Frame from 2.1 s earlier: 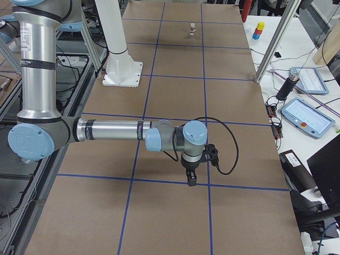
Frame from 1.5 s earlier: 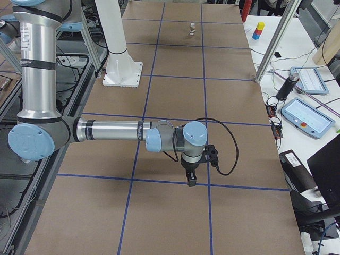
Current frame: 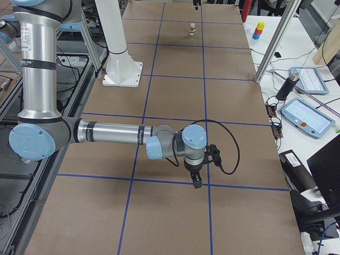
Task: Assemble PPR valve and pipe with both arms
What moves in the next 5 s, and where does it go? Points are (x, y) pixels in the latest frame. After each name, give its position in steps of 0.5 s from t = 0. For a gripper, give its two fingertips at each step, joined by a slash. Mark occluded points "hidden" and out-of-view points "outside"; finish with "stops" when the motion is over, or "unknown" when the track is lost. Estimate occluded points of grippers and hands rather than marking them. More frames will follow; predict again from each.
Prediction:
white PPR valve: (192, 29) (192, 29) (192, 29) (192, 29) (192, 29) (194, 30) (197, 35) (198, 47) (194, 57) (191, 67) (189, 70)
robot's left gripper: (198, 7)/(195, 11) (196, 18)/(193, 22) (193, 25)/(190, 29) (192, 27)/(189, 32) (192, 29)/(190, 32) (193, 30)/(192, 32) (196, 35)/(196, 37) (196, 46)/(197, 48) (189, 58)/(191, 61) (188, 67)/(190, 70) (187, 70)/(189, 73)

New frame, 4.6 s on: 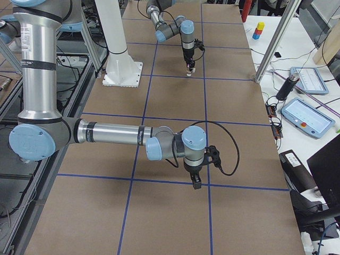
robot's left gripper: (187, 68)/(190, 72) (186, 70)/(189, 74) (185, 71)/(188, 75) (186, 64)/(189, 71) (190, 42)/(190, 49) (197, 17)/(194, 24) outside outside stops
robot's right gripper: (190, 168)/(196, 185) (190, 168)/(196, 185) (190, 168)/(196, 186) (191, 167)/(196, 185) (198, 157)/(205, 174) (198, 135)/(205, 151) (190, 121)/(194, 135) (174, 127)/(177, 141) (166, 129)/(169, 141) (164, 134)/(166, 143) (164, 136)/(166, 143)

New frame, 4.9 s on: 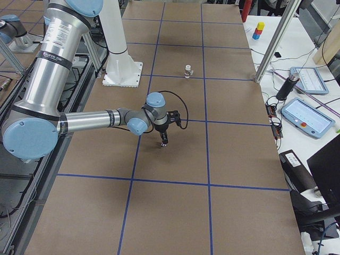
small metal pipe fitting: (164, 143) (164, 143) (164, 141) (167, 136) (173, 126) (184, 106) (190, 88) (190, 75) (189, 62) stops
robot's right gripper: (164, 135)/(166, 143) (164, 138)/(166, 145) (164, 139)/(165, 144) (165, 136)/(167, 140) (173, 124)/(174, 128) (188, 100)/(189, 104) (192, 73)/(193, 76) (192, 60)/(193, 63) (191, 58)/(190, 60) (189, 59)/(189, 61) (189, 61)/(189, 63)

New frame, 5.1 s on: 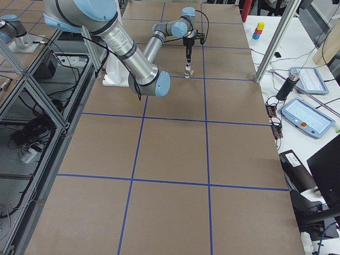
robot's right gripper: (189, 61)/(189, 63) (188, 61)/(188, 63) (188, 61)/(188, 63) (188, 60)/(188, 64) (189, 55)/(189, 63) (203, 49)/(203, 58) (220, 61)/(224, 71) (224, 95)/(232, 107) (213, 135)/(220, 149) (199, 156)/(204, 172) (192, 159)/(196, 176)

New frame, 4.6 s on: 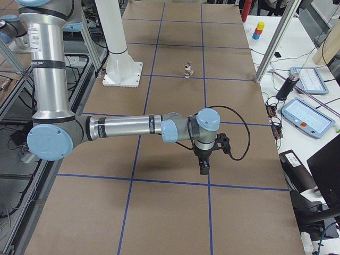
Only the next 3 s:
robot's right gripper: (198, 156)/(203, 173) (190, 161)/(194, 179) (187, 165)/(190, 183) (185, 167)/(187, 185) stops

